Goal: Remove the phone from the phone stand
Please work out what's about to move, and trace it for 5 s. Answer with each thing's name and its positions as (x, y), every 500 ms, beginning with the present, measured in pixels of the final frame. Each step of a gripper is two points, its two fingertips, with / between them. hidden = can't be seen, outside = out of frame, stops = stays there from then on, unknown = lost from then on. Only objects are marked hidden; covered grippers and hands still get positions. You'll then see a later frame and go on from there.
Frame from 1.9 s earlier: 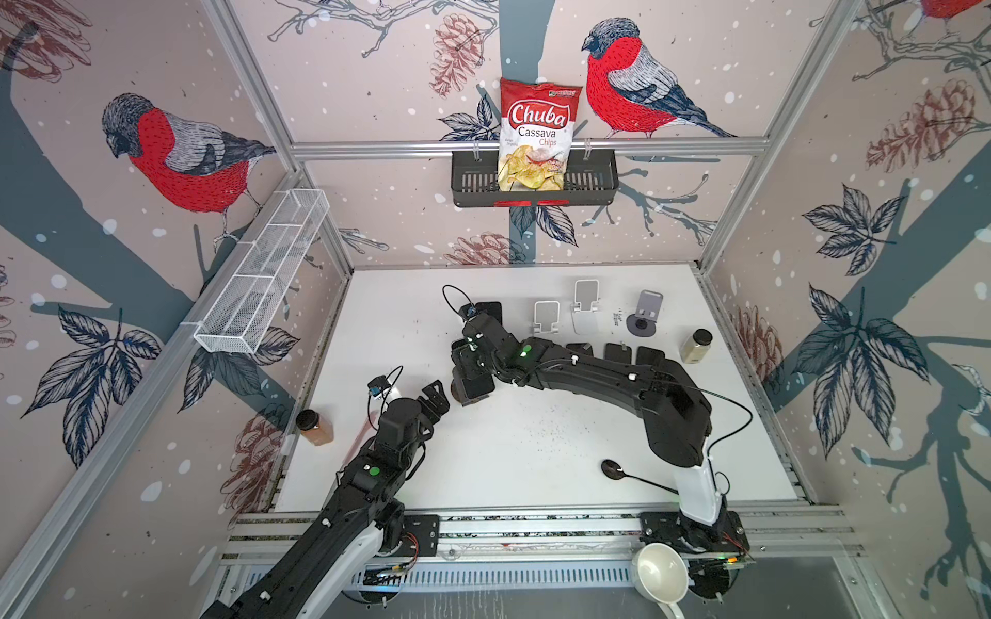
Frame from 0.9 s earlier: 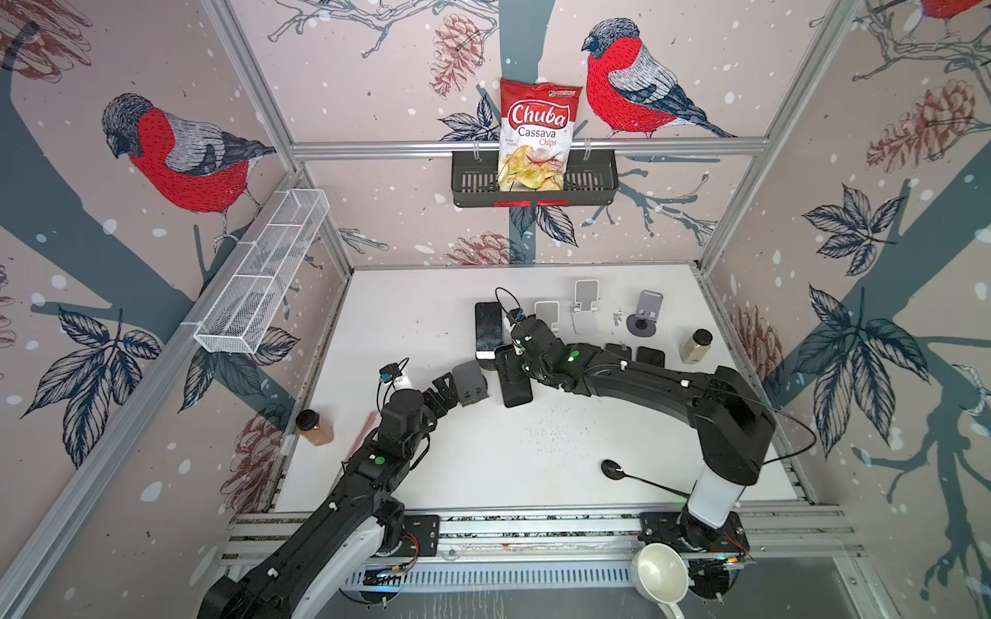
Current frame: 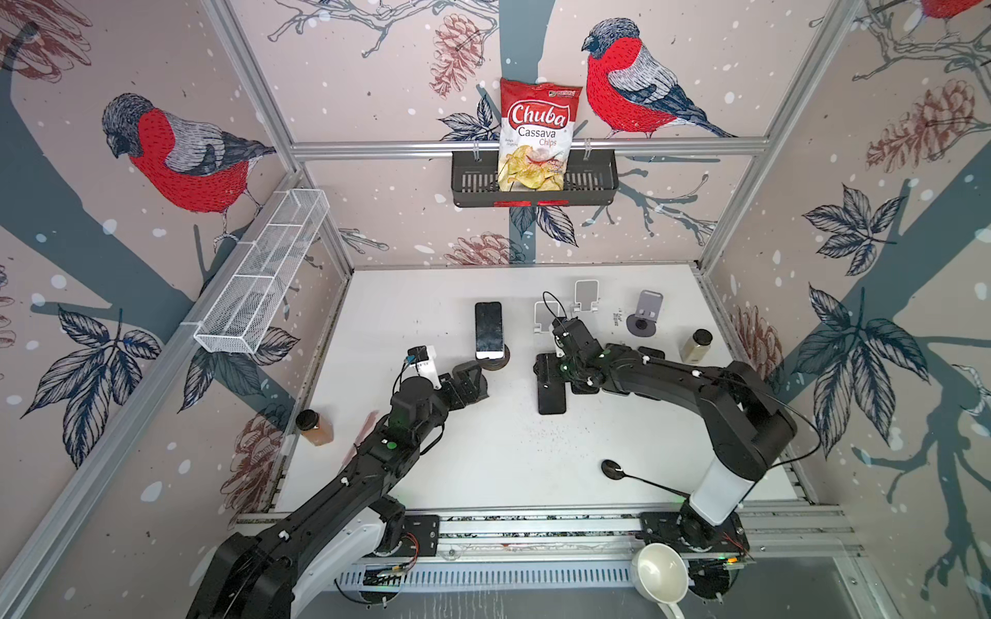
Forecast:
robot's right gripper: (534, 369)/(558, 368) (531, 372)/(555, 371) (532, 370)/(554, 370) (531, 369)/(554, 368) (526, 371)/(558, 368) (524, 356)/(556, 351) (512, 356)/(543, 349) (517, 354)/(549, 347) (539, 349)/(572, 345) stops

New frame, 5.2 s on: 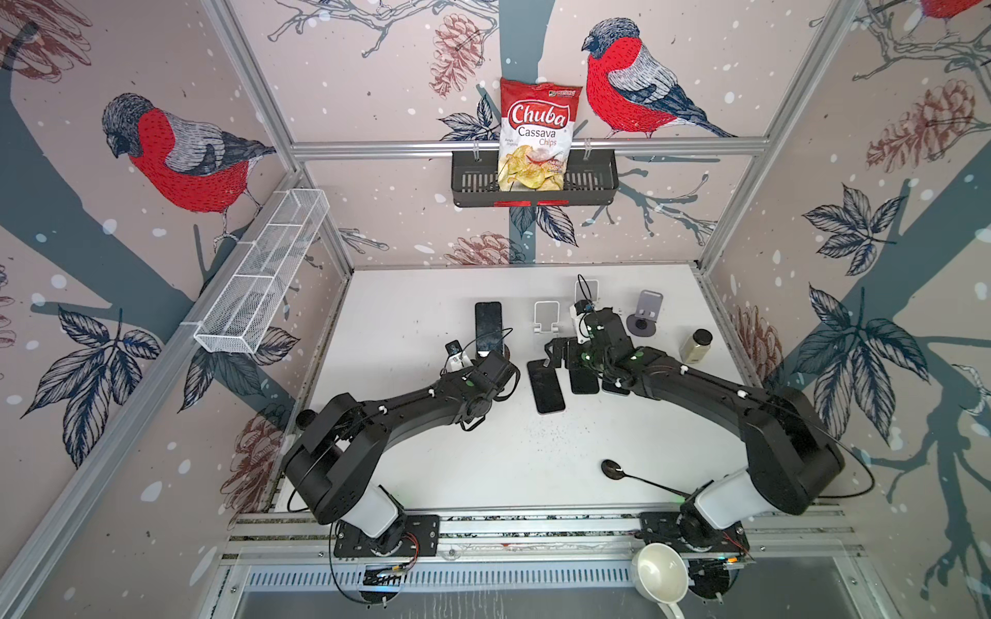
robot's left gripper: (454, 391)/(486, 376) (458, 391)/(483, 379) (450, 393)/(475, 382) (429, 383)/(454, 370) (417, 366)/(440, 353) (415, 353)/(437, 340) (416, 355)/(441, 342) (414, 356)/(445, 340) (417, 354)/(450, 340) (428, 356)/(461, 343) (449, 356)/(480, 348)
robot's right gripper: (546, 348)/(578, 345) (547, 349)/(578, 346) (547, 349)/(578, 346) (546, 348)/(578, 345) (546, 347)/(577, 344) (544, 344)/(576, 341) (543, 342)/(575, 339) (542, 341)/(574, 339) (537, 341)/(569, 338) (533, 339)/(565, 336) (519, 327)/(551, 325)

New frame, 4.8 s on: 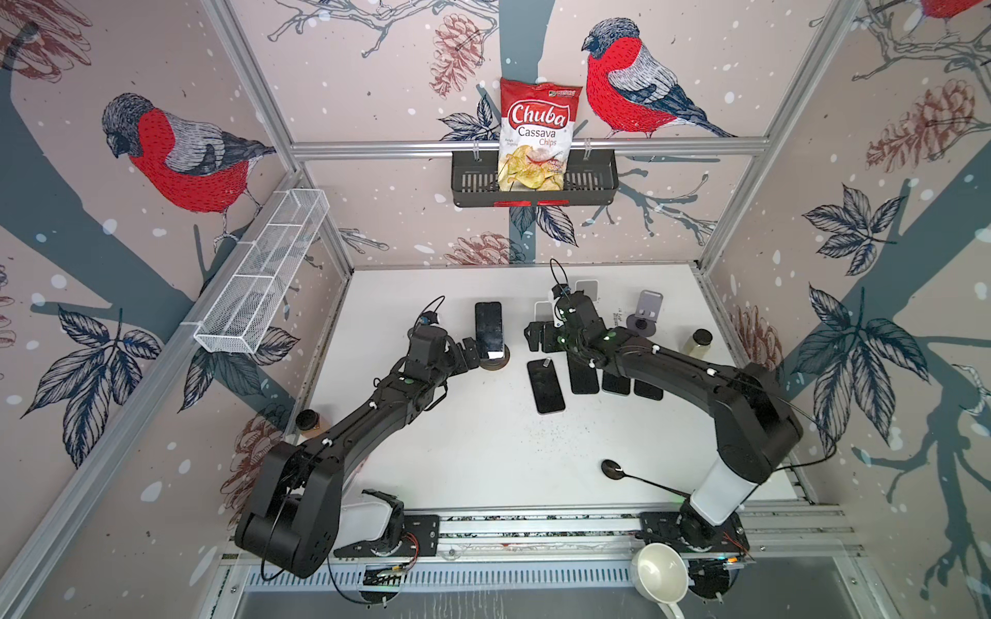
robot's right gripper: (525, 332)/(557, 329) (506, 317)/(539, 315) (490, 325)/(524, 319) (479, 340)/(514, 332) (473, 340)/(507, 332) (472, 342)/(506, 335) (474, 347)/(509, 340) (477, 350)/(507, 342) (478, 349)/(503, 343) (475, 342)/(505, 336) (474, 333)/(505, 328)

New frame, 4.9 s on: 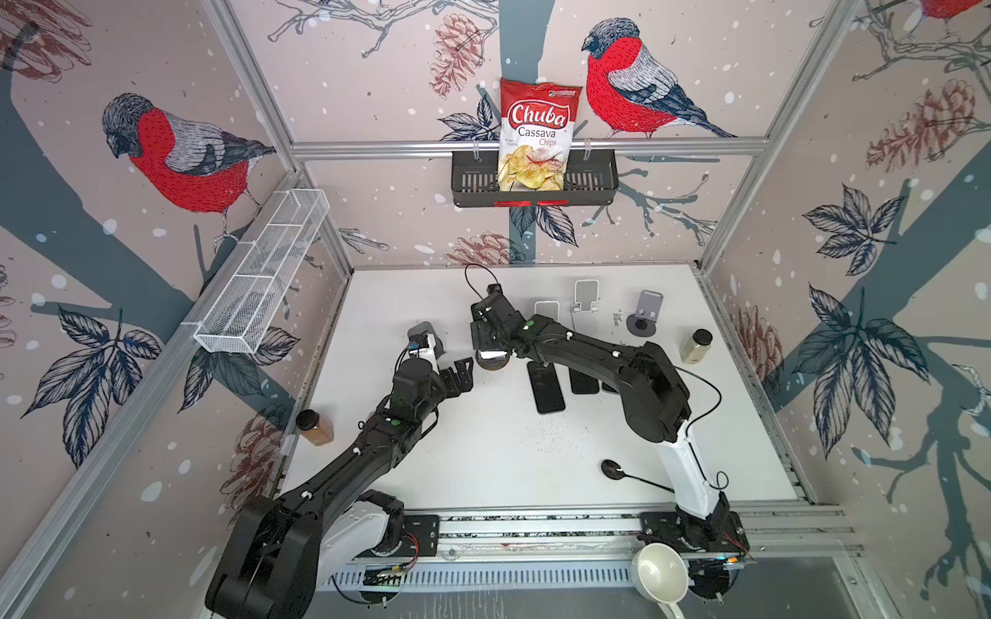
black phone: (488, 325) (488, 325) (488, 327) (488, 328) (490, 326) (496, 326) (510, 342) (517, 374) (516, 396) (515, 405) (514, 409)
robot's left gripper: (439, 367)/(471, 360) (439, 368)/(471, 361) (439, 368)/(471, 362) (438, 368)/(470, 362) (438, 368)/(470, 362) (437, 369)/(469, 363) (441, 364)/(473, 359) (446, 365)/(477, 360) (453, 360)/(484, 355) (460, 361)/(492, 357) (460, 364)/(492, 361)
robot's right gripper: (474, 332)/(504, 327) (473, 333)/(504, 328) (472, 336)/(501, 330) (475, 336)/(501, 331) (477, 335)/(503, 330) (483, 329)/(509, 324) (502, 347)/(529, 340) (505, 383)/(532, 374) (501, 404)/(527, 394) (502, 416)/(527, 406) (501, 418)/(525, 408)

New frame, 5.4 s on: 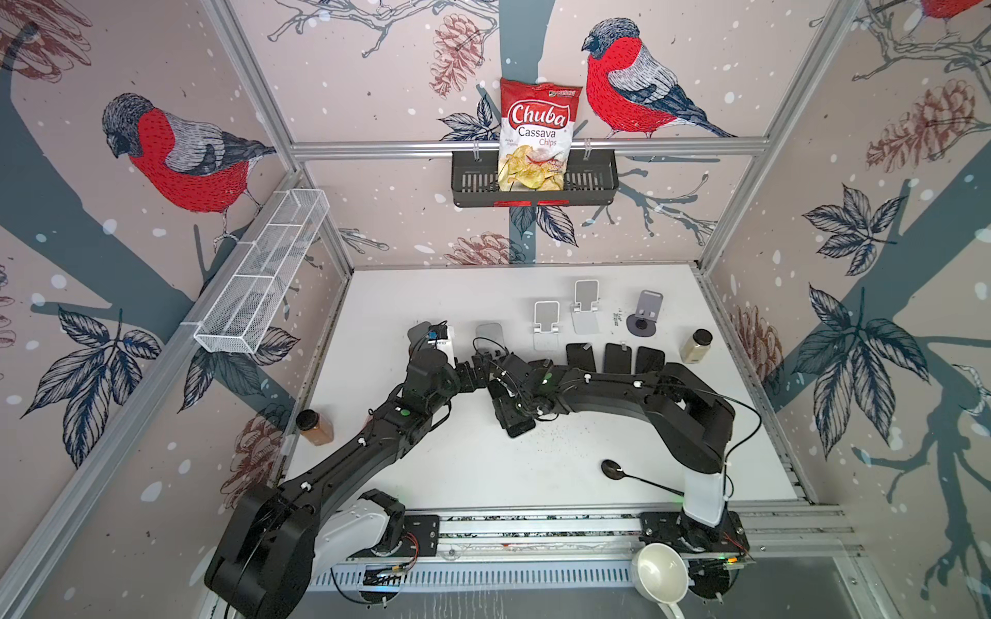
robot's left gripper: (458, 360)/(491, 357) (456, 360)/(489, 357) (456, 362)/(489, 359) (454, 361)/(487, 356) (448, 358)/(482, 353) (417, 359)/(455, 350) (388, 363)/(427, 349) (376, 368)/(415, 353) (365, 367)/(405, 352) (357, 369)/(396, 353) (367, 367)/(405, 355)
robot's right gripper: (497, 417)/(522, 406) (494, 416)/(519, 404) (493, 414)/(523, 401) (495, 395)/(527, 382) (520, 371)/(555, 362) (586, 342)/(624, 339) (640, 336)/(680, 341) (646, 326)/(685, 330) (654, 322)/(693, 325) (649, 346)/(686, 350) (654, 344)/(692, 350)

